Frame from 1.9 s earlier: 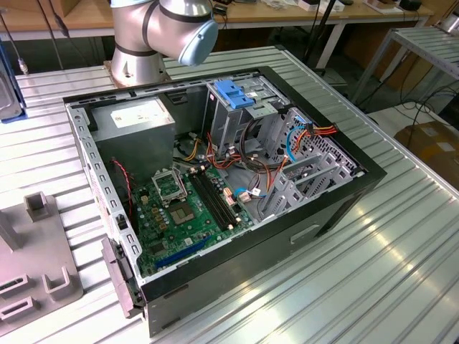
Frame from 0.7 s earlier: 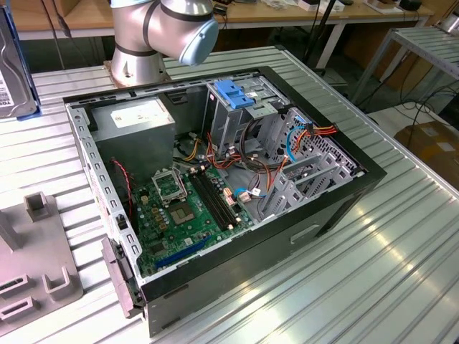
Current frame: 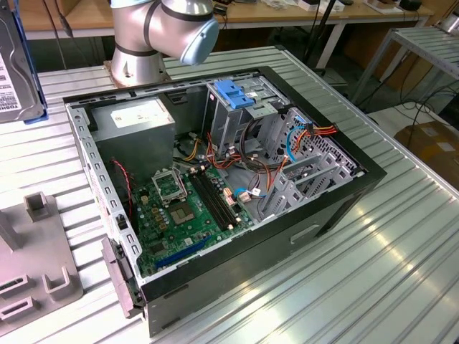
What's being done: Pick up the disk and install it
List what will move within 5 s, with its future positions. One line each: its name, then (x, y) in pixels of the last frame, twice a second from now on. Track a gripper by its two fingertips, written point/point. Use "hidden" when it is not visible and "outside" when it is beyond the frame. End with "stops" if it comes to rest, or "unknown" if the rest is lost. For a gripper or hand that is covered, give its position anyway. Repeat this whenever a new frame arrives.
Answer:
hard disk in blue caddy: (14, 66) (20, 64) (25, 63) (30, 62) (36, 61) (50, 60) (63, 58) (74, 58) (85, 57) (94, 56) (104, 55)
gripper: outside outside outside outside outside (4, 25)/(8, 39) (25, 24)/(30, 37) (39, 23)/(45, 37) (52, 23)/(58, 36) (63, 22)/(69, 35) (73, 22)/(80, 34)

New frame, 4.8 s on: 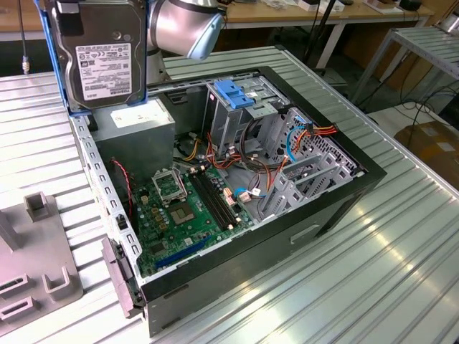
hard disk in blue caddy: (100, 55) (110, 54) (121, 53) (128, 53) (135, 54) (142, 57) (149, 59) (155, 64) (160, 70) (164, 74) (166, 76)
gripper: (68, 22)/(75, 35) (81, 21)/(88, 34) (92, 21)/(99, 33) (101, 20)/(109, 32) (109, 20)/(117, 32) (119, 22)/(127, 34) (124, 27)/(132, 39) (129, 33)/(138, 46) (136, 41)/(145, 54) (138, 43)/(148, 57) (139, 44)/(148, 57)

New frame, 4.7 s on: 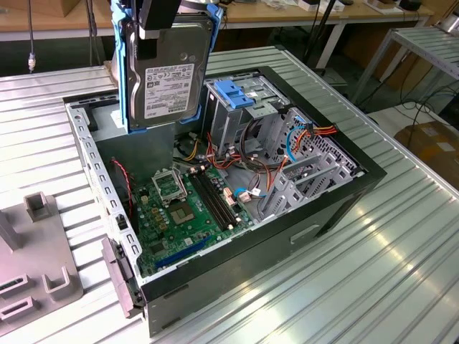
hard disk in blue caddy: (165, 75) (166, 77) (167, 78) (169, 80) (170, 81) (175, 83) (181, 83) (186, 83) (192, 86) (197, 88) (202, 90)
gripper: (139, 44)/(148, 57) (139, 44)/(148, 57) (139, 44)/(149, 57) (141, 47)/(151, 60) (144, 51)/(154, 65) (149, 52)/(159, 66) (156, 52)/(166, 66) (163, 51)/(173, 65) (169, 54)/(179, 67) (173, 59)/(184, 73) (178, 64)/(189, 78)

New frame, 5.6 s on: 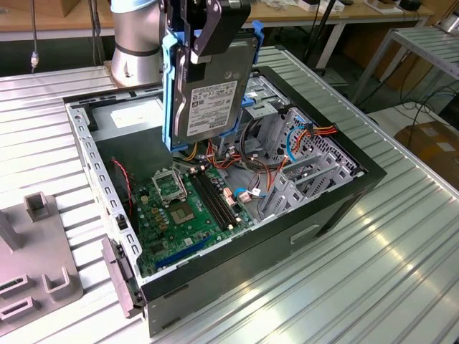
hard disk in blue caddy: (208, 92) (216, 91) (224, 90) (233, 89) (241, 87) (245, 88) (248, 92) (251, 94) (253, 94) (256, 94) (258, 94)
gripper: (185, 64)/(196, 78) (186, 64)/(198, 78) (199, 63)/(210, 77) (212, 61)/(223, 75) (225, 60)/(237, 73) (227, 61)/(239, 75) (231, 66)/(243, 79) (234, 69)/(246, 82) stops

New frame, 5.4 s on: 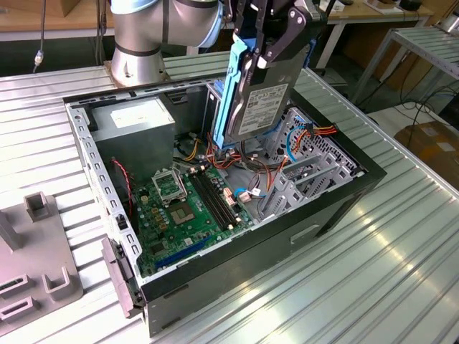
hard disk in blue caddy: (260, 95) (267, 97) (273, 100) (280, 102) (284, 104) (287, 105) (290, 107) (292, 109) (297, 110) (303, 112) (309, 113)
gripper: (241, 68)/(253, 81) (253, 66)/(265, 79) (260, 71)/(273, 84) (266, 77)/(279, 91) (271, 78)/(284, 92) (275, 78)/(288, 92) (277, 80)/(290, 94) (279, 82)/(292, 96) (286, 83)/(299, 97) (296, 82)/(309, 95) (300, 86)/(313, 99)

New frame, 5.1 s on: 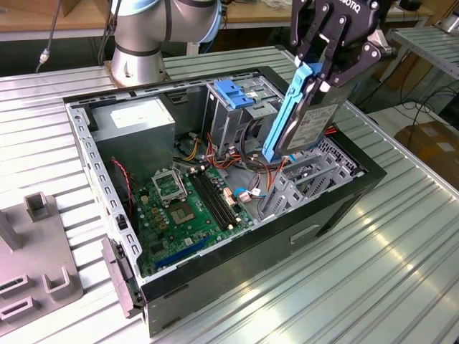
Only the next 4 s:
hard disk in blue caddy: (310, 113) (315, 117) (320, 120) (326, 124) (327, 127) (327, 130) (326, 133) (325, 135) (324, 137)
gripper: (301, 88)/(313, 101) (305, 97)/(318, 110) (312, 98)/(325, 111) (320, 99)/(333, 112) (322, 105)/(335, 118) (322, 106)/(335, 119) (322, 109)/(334, 122) (321, 111)/(333, 124) (320, 114)/(332, 127)

